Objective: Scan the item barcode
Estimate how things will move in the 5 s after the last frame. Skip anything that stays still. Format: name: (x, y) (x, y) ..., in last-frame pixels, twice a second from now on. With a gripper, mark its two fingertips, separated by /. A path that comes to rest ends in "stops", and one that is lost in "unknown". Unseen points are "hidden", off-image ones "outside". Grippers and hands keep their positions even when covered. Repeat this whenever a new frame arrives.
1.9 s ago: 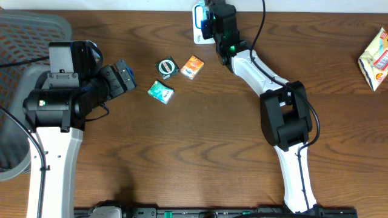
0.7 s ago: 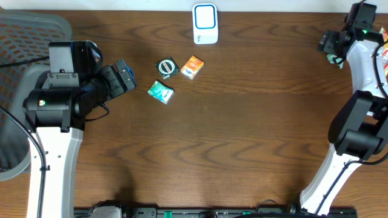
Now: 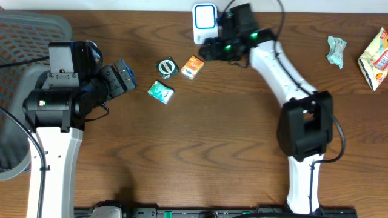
orange tissue pack: (192, 67) (192, 67) (192, 69) (208, 58) (227, 45) hidden hidden hidden hidden (320, 55) hidden
robot's right gripper: (199, 52)/(218, 53) (186, 67)/(199, 73) (193, 70)/(193, 70) (218, 53)/(218, 53) (228, 46)/(228, 46) (221, 56)/(221, 56) (215, 5)/(215, 5) (214, 9)/(214, 9) (299, 28)/(299, 28) (314, 51)/(339, 50) (236, 40)/(251, 39)

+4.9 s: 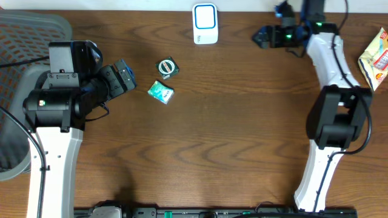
teal tissue pack: (161, 92) (161, 92) (164, 96) (170, 104) (170, 104) (170, 104) (205, 64) (227, 44) (226, 41) (222, 43) hidden
robot's right gripper: (250, 37)/(269, 36) (172, 72)/(184, 64) (159, 91)/(170, 83) (170, 104)/(181, 99) (169, 97)/(180, 91) (173, 102)/(173, 102) (209, 62)/(209, 62) (236, 42)/(236, 42) (231, 38)/(231, 38) (219, 47)/(219, 47) (220, 3)/(220, 3)

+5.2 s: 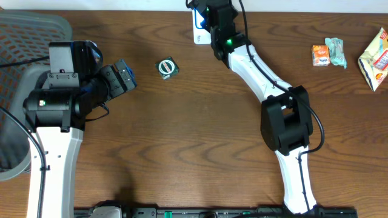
robot's right gripper: (215, 3)/(215, 3) (214, 6)/(214, 6) (305, 26)/(305, 26) (319, 44)/(345, 46) (205, 37)/(227, 32) (152, 61)/(174, 50) (162, 72)/(177, 62) (183, 74)/(190, 68) (166, 55)/(191, 45) (172, 61)/(193, 61) (176, 59)/(195, 60)

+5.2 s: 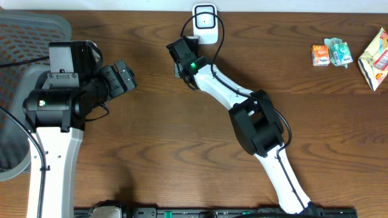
robot's right gripper: (182, 65)/(197, 65) (203, 94)/(214, 87) (226, 93)/(249, 85) (214, 75)/(238, 76) (217, 87)/(235, 90) (215, 88)/(235, 73) (217, 82)/(244, 75) (208, 76)/(233, 87) (213, 84)/(229, 92) (215, 90)/(229, 87) (219, 82)/(243, 70)

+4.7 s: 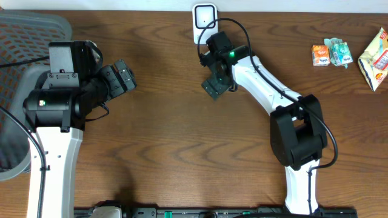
dark green box with white ring: hidden (219, 84) (218, 85) (218, 86) (215, 86) (221, 64) (215, 49) (207, 45) hidden hidden hidden
robot's right gripper: (212, 92)/(232, 74) (209, 75)/(233, 67) (205, 81)/(229, 71) (209, 83)/(223, 76) (203, 78)/(215, 77) (214, 51)/(216, 56) (211, 35)/(210, 29) (204, 31)/(207, 27) (202, 27)/(214, 20) outside (206, 8)/outside

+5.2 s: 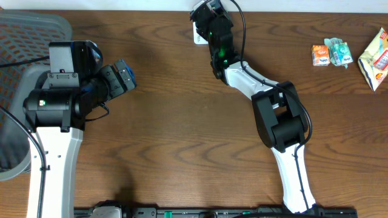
dark green box with white ring: hidden hidden (286, 32) hidden hidden hidden (313, 38) (313, 38) hidden hidden (313, 38)
robot's right gripper: (204, 10)/(215, 2) (223, 8)/(236, 0) (304, 34)/(327, 27) (281, 18)/(282, 18) (272, 23)/(272, 23) (291, 31)/(291, 31) (315, 28)/(318, 28) (310, 19)/(331, 20) (288, 39)/(308, 39) (287, 57)/(310, 56) (284, 117)/(318, 114)

